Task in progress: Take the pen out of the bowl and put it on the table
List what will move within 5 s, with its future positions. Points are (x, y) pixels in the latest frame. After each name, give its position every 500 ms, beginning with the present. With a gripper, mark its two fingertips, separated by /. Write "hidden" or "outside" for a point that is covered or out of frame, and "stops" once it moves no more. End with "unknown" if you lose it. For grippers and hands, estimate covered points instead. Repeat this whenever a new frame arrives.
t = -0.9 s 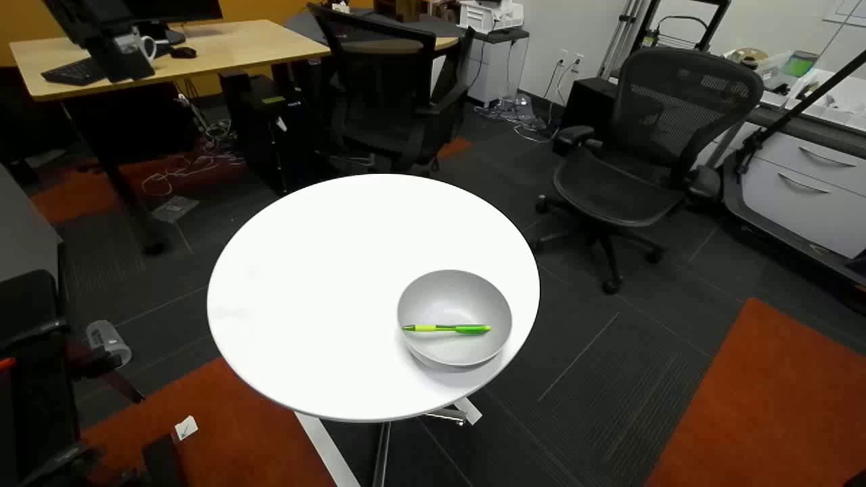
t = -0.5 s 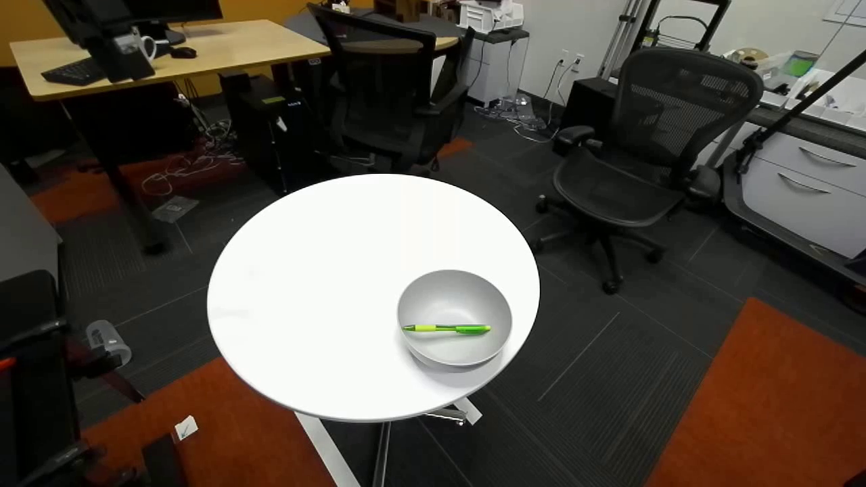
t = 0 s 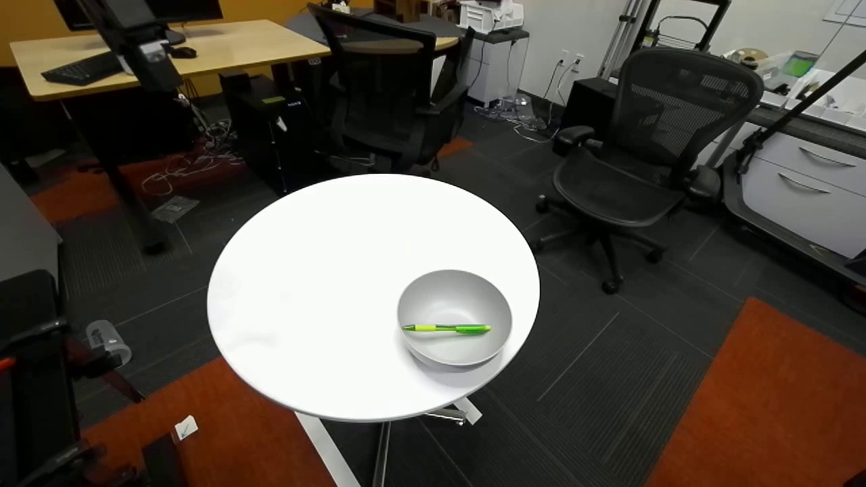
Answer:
gripper: (177, 85)/(159, 86) (278, 136)/(265, 119) (374, 197)/(362, 162) (408, 241)/(402, 198) (423, 274)/(418, 229) (424, 277)/(419, 232) (439, 301)/(432, 257) (463, 323)/(456, 277) (466, 338)/(459, 292) (463, 348)/(456, 303) (463, 343)/(459, 319)

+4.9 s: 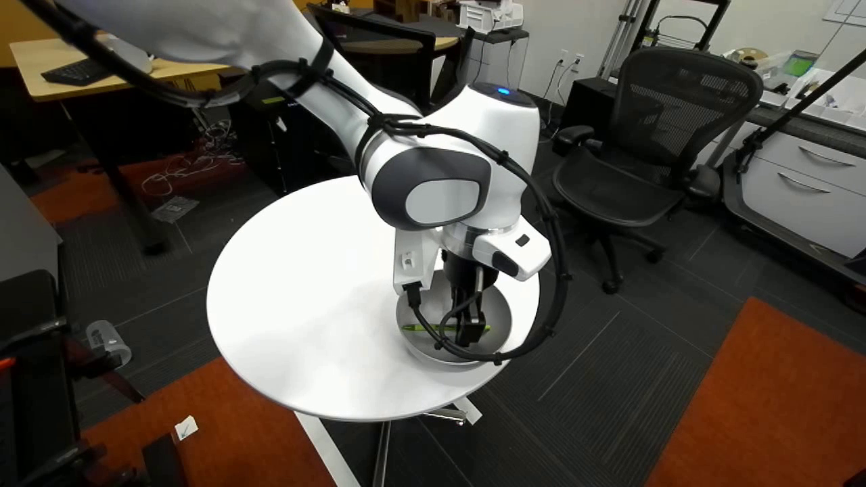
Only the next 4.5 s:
green pen: (447, 329) (457, 316) (467, 303) (439, 269) (387, 241) (317, 244) (292, 272) (294, 294) (299, 309) (305, 324)
gripper: (463, 345)/(458, 316) (462, 334)/(461, 328) (482, 309)/(480, 304) (480, 270)/(478, 265) (407, 243)/(406, 238) (333, 240)/(332, 234) (310, 276)/(310, 270) (310, 299)/(310, 293) (313, 311)/(313, 306) (322, 319)/(321, 292)

